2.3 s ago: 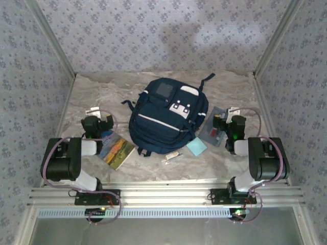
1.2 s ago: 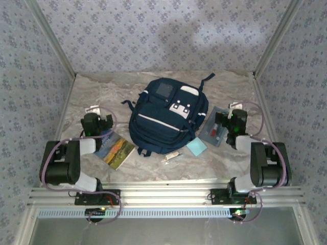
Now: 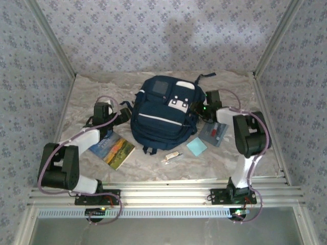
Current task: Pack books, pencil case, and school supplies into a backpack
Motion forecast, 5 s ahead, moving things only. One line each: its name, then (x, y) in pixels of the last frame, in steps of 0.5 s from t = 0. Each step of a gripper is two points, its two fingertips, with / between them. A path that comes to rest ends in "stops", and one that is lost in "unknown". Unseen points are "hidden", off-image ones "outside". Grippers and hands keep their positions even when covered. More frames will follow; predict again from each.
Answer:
navy blue backpack: (167, 112) (165, 103) (173, 99) (179, 97) (180, 97) (180, 98) (181, 101) (163, 96) (165, 94) (165, 93) (162, 93)
translucent gray pencil case: (215, 127) (215, 127) (221, 127) (225, 127) (226, 127) (229, 126) (234, 125) stops
left gripper: (127, 108)/(131, 118) (144, 113)/(146, 122) (166, 114)/(168, 122) (154, 90)/(158, 99) (153, 93)/(155, 101) (149, 100)/(151, 106) (152, 107)/(153, 112) (145, 115)/(147, 119) (146, 108)/(147, 111) (146, 105)/(147, 108) (144, 105)/(145, 108)
right gripper: (193, 102)/(191, 110) (189, 81)/(186, 88) (195, 81)/(192, 90) (190, 108)/(188, 117) (182, 110)/(180, 119) (173, 114)/(171, 122) (181, 121)/(179, 127) (184, 107)/(181, 113) (169, 114)/(169, 123) (160, 117)/(161, 127) (157, 116)/(157, 127)

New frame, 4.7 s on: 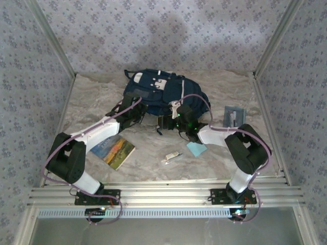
navy blue backpack: (165, 93) (160, 93) (155, 93) (152, 94) (148, 97) (149, 99) (147, 99) stops
left gripper: (146, 105)/(147, 108) (143, 106)/(144, 109) (141, 106)/(142, 109) (136, 109)/(137, 112) (128, 111)/(130, 115) (122, 107)/(124, 112) (137, 111)/(130, 126) (143, 119)/(135, 136) (143, 121)/(136, 136) (137, 118)/(129, 131) (139, 121)/(131, 134)
right gripper: (158, 117)/(159, 128) (156, 116)/(156, 126) (161, 113)/(162, 127) (174, 113)/(176, 128) (181, 114)/(184, 126) (169, 125)/(176, 135) (161, 127)/(165, 135) (155, 129)/(158, 135) (155, 128)/(158, 135) (174, 120)/(177, 126) (158, 125)/(161, 132)

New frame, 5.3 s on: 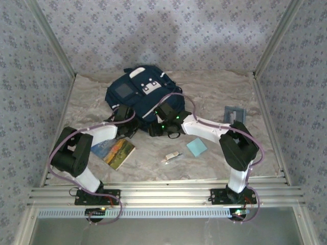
navy blue backpack: (145, 99) (144, 98) (144, 97) (142, 97) (139, 99) (135, 100) (136, 97) (153, 97) (149, 101) (147, 102) (144, 102)
left gripper: (141, 122)/(133, 135) (139, 121)/(131, 133) (138, 120)/(130, 131) (134, 115)/(126, 128) (133, 112)/(125, 131) (138, 119)/(131, 140) (138, 121)/(134, 137) (143, 117)/(136, 126) (131, 119)/(123, 128) (132, 119)/(122, 134) (138, 120)/(128, 140)
right gripper: (149, 128)/(151, 136) (157, 123)/(160, 131) (166, 118)/(169, 125) (170, 116)/(174, 123) (163, 120)/(166, 126) (153, 124)/(156, 130) (152, 125)/(155, 132) (170, 118)/(173, 125) (176, 119)/(178, 125) (172, 121)/(175, 127) (162, 125)/(165, 131)

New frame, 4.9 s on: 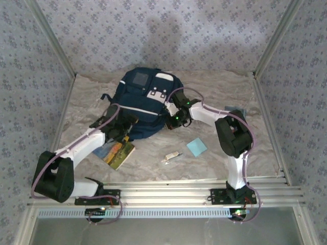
navy blue backpack: (146, 102) (143, 100) (142, 100) (141, 103) (150, 101) (164, 98) stops
left gripper: (137, 119)/(126, 140) (141, 122)/(134, 137) (141, 123)/(136, 136) (138, 126)/(133, 137) (150, 122)/(143, 135) (165, 111)/(156, 127) (138, 120)/(125, 141) (110, 148)/(101, 164) (107, 155)/(100, 167) (108, 154)/(101, 166) (108, 152)/(101, 166)
right gripper: (166, 124)/(169, 130) (159, 125)/(162, 131) (166, 119)/(170, 126) (178, 109)/(182, 118) (184, 102)/(187, 113) (180, 107)/(181, 119) (156, 121)/(159, 131) (136, 126)/(140, 135) (125, 130)/(130, 138) (121, 132)/(125, 140) (121, 133)/(125, 141)

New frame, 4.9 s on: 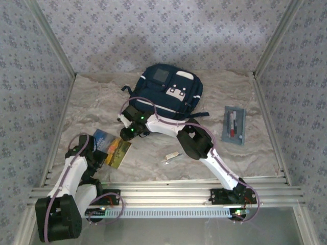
Animal Farm paperback book: (108, 149) (108, 149) (108, 149) (109, 148) (109, 147) (110, 146) (109, 142) (108, 136) (112, 127) (123, 104) (136, 88)
left gripper: (108, 154)/(101, 166) (107, 144)/(99, 163) (108, 144)/(99, 168) (107, 143)/(100, 165) (107, 141)/(100, 162) (106, 140)/(100, 160) (107, 137)/(102, 155) (109, 133)/(105, 147) (114, 128)/(111, 136) (125, 107)/(123, 113) (138, 92)/(136, 97)
right gripper: (121, 133)/(125, 141) (121, 133)/(125, 141) (121, 133)/(125, 141) (121, 133)/(125, 141) (121, 132)/(125, 140) (121, 132)/(125, 140) (121, 131)/(126, 140) (122, 131)/(126, 139) (128, 125)/(132, 134) (145, 109)/(146, 120) (157, 98)/(160, 111)

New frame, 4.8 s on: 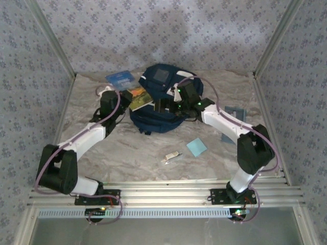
navy blue backpack: (165, 98) (165, 98) (165, 98) (165, 98) (165, 98) (164, 98) (163, 101) (157, 106) (157, 107) (158, 107) (160, 106)
Animal Farm paperback book: (129, 90) (147, 85) (150, 87) (169, 94) (186, 104) (192, 110) (197, 110) (205, 109) (207, 109) stops
left gripper: (131, 94)/(129, 99) (148, 90)/(146, 95) (151, 89)/(149, 94) (146, 82)/(148, 88) (146, 77)/(149, 85) (148, 79)/(149, 88) (141, 87)/(141, 93) (134, 99)/(134, 103) (137, 107)/(137, 111) (144, 113)/(143, 117) (147, 115)/(147, 119)
right gripper: (155, 100)/(155, 112) (159, 95)/(167, 111) (163, 95)/(165, 103) (180, 100)/(179, 104) (196, 107)/(194, 112) (202, 113)/(200, 117) (205, 113)/(204, 117) (213, 111)/(211, 115) (214, 112)/(212, 116) stops

